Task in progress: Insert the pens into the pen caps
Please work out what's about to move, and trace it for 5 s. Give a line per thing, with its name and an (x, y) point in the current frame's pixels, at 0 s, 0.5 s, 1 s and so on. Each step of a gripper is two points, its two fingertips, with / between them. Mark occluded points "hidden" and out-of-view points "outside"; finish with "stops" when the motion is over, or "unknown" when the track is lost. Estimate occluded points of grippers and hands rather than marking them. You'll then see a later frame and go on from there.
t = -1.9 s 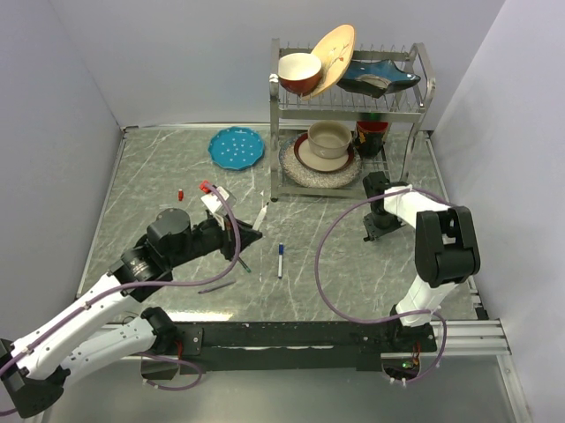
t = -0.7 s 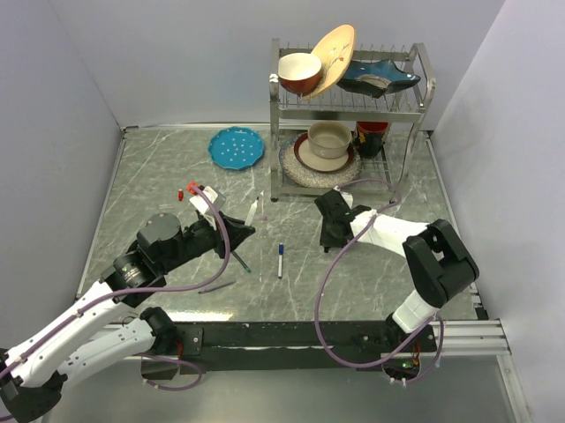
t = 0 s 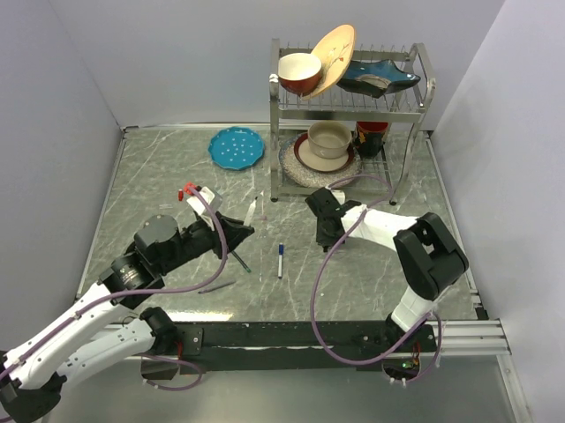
white marker with black tip: (250, 214) (260, 237) (278, 247) (283, 244) (286, 245) (287, 245) (286, 246) (285, 248) (284, 255) (278, 242) (275, 246)
black marker cap: (325, 249) (321, 256) (314, 235) (306, 224) (297, 223) (294, 221) (292, 225) (290, 230) (290, 238) (283, 224) hidden
robot's left gripper: (251, 226)/(252, 227) (263, 249)/(264, 249) (281, 259)/(282, 259) (288, 256)/(288, 256) (290, 257)/(290, 258) (290, 258)/(290, 259) (289, 259)/(290, 259) (289, 259)/(290, 259) (287, 263)/(288, 264) (283, 252)/(284, 252) (278, 255)/(279, 256)
robot's right gripper: (324, 244)/(327, 245) (321, 251)/(324, 251) (314, 228)/(316, 229) (305, 216)/(307, 216) (297, 215)/(299, 216) (296, 213)/(297, 214) (292, 217)/(294, 217) (290, 223)/(292, 223) (290, 232)/(292, 232) (282, 240)/(294, 242) (276, 227)/(293, 227)

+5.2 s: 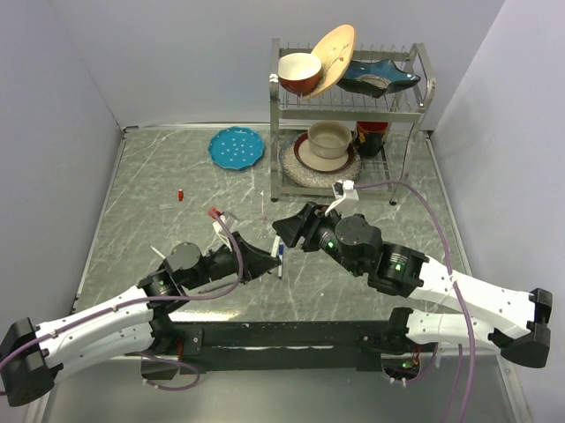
white marker with black tip: (275, 249) (277, 254) (279, 256) (280, 258) (276, 261) (270, 265) (264, 268) (260, 270) (259, 273) (257, 275) (257, 277)
black marker cap: hidden (282, 237) (285, 240) (286, 243) (282, 245) (277, 247) hidden (265, 254) hidden hidden (263, 265)
robot's left gripper: (279, 259)/(280, 259) (280, 263)/(280, 263) (280, 265)/(281, 265) (281, 264)/(282, 264) (277, 264)/(278, 264) (272, 268)/(273, 269) (266, 270)/(267, 270) (263, 275)/(263, 276) (261, 278)/(262, 279) stops
robot's right gripper: (275, 222)/(291, 223) (277, 225)/(283, 225) (285, 233)/(285, 233) (287, 235)/(287, 235) (279, 237)/(280, 237) (274, 243)/(275, 243) (265, 245)/(266, 245) (263, 252)/(264, 252) (259, 258)/(260, 258) (258, 263)/(259, 262) (260, 266)/(261, 266)

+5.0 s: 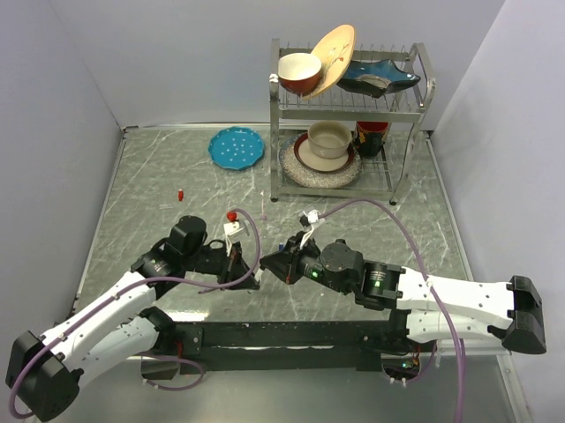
white marker with black tip: (257, 278) (253, 216) (266, 237) (267, 250) (268, 258) stops
black marker cap: (263, 265) (253, 197) (267, 216) (267, 231) (267, 241) stops
green pen: hidden (238, 259) (238, 259) (238, 259) (238, 259) (238, 259) (238, 259) (237, 260) (237, 259) (250, 247) (258, 249)
robot's left gripper: (259, 280)/(259, 281) (256, 222)/(257, 222) (268, 241)/(269, 242) (267, 262)/(268, 262) (265, 263)/(270, 263) (244, 245)/(256, 240) (224, 247)/(234, 240) (221, 251)/(229, 245) (224, 248)/(224, 248) (246, 223)/(246, 223) (256, 228)/(256, 228)
robot's right gripper: (260, 266)/(261, 265) (286, 280)/(296, 275) (303, 284)/(319, 280) (313, 283)/(328, 280) (313, 284)/(328, 281) (312, 284)/(328, 281) (310, 285)/(326, 281) (309, 284)/(324, 280) (301, 286)/(317, 281) (278, 275)/(296, 268) (253, 267)/(261, 262)

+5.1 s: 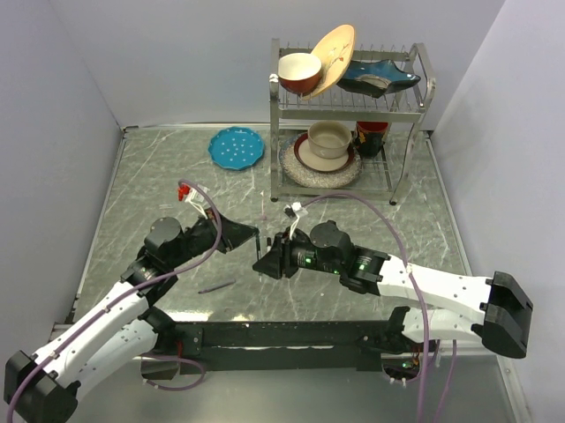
green pen: (259, 250) (264, 249) (285, 249) (297, 250) (302, 247) (309, 244) (313, 243) (313, 244) (309, 248) (283, 260) (260, 267)
clear pen cap: (166, 206) (166, 206) hidden (166, 206) (166, 206) (165, 208) (164, 210) (174, 219) (192, 232) (222, 228) (242, 223)
robot's left gripper: (257, 229)/(257, 229) (251, 224)/(261, 224) (180, 186)/(198, 172) (152, 200)/(160, 185) (158, 212)/(162, 199) (161, 214)/(163, 204) (162, 213)/(164, 204) (163, 210)/(163, 209) (186, 230)/(187, 229) (223, 216)/(224, 215) (241, 218)/(242, 218)
robot's right gripper: (253, 266)/(258, 263) (261, 261)/(261, 261) (290, 260)/(290, 260) (293, 263)/(293, 263) (297, 260)/(297, 260) (304, 255)/(304, 255) (308, 254)/(308, 254) (308, 254)/(308, 254) (305, 259)/(305, 259) (283, 280)/(283, 280) (259, 281)/(259, 281)

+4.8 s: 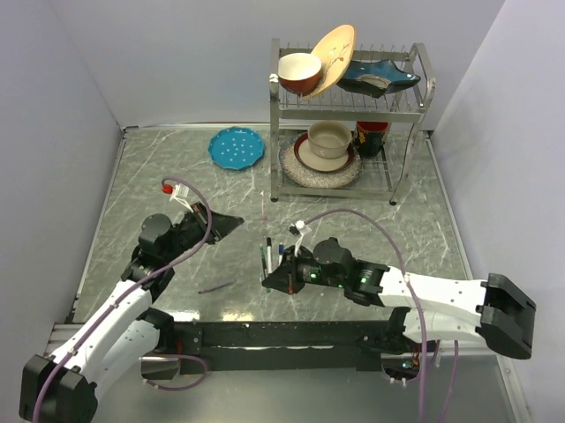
green pen: (265, 268) (254, 264) (251, 263) (251, 263) (250, 262) (248, 260) (246, 261) stops
clear pen cap: (242, 224) (242, 223) (241, 226) (242, 228) (243, 231) (243, 234) (241, 233) (239, 232) (239, 233) stops
robot's left gripper: (240, 218)/(241, 218) (240, 216)/(241, 216) (240, 219)/(241, 219) (241, 220)/(241, 220) (242, 225)/(242, 225) (242, 229)/(243, 229) (239, 224)/(239, 224) (237, 226)/(238, 226) stops
robot's right gripper: (264, 282)/(264, 282) (251, 277)/(251, 277) (250, 278)/(250, 278) (250, 277)/(250, 277) (249, 277)/(249, 277) (247, 273)/(247, 273) (244, 279)/(244, 279) stops

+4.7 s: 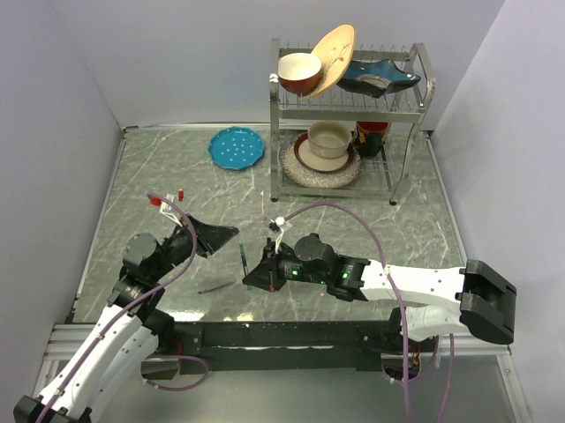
green pen: (245, 265) (246, 264) (247, 262) (246, 260) (246, 264) (247, 264) (248, 260) (249, 254) (247, 247) (253, 251) (260, 254)
clear pen cap: (238, 235) (239, 238) (240, 241) (241, 240) (241, 237) (239, 235) (239, 231) (240, 225) (241, 218) (245, 222) (249, 226)
robot's left gripper: (236, 228)/(236, 228) (235, 231)/(236, 231) (239, 236)/(239, 236) (236, 233)/(242, 234) (238, 228)/(243, 229) (241, 234)/(241, 234) (236, 224)/(236, 224) (241, 222)/(242, 222) (242, 211)/(242, 210) (253, 218)/(253, 218) (254, 219)/(254, 219)
robot's right gripper: (244, 280)/(244, 280) (242, 275)/(242, 275) (249, 276)/(249, 276) (246, 274)/(246, 274) (247, 279)/(247, 279) (249, 280)/(249, 280) (250, 268)/(250, 268) (253, 264)/(253, 264) (247, 258)/(249, 257) (252, 258)/(256, 255) (256, 256)/(256, 256)

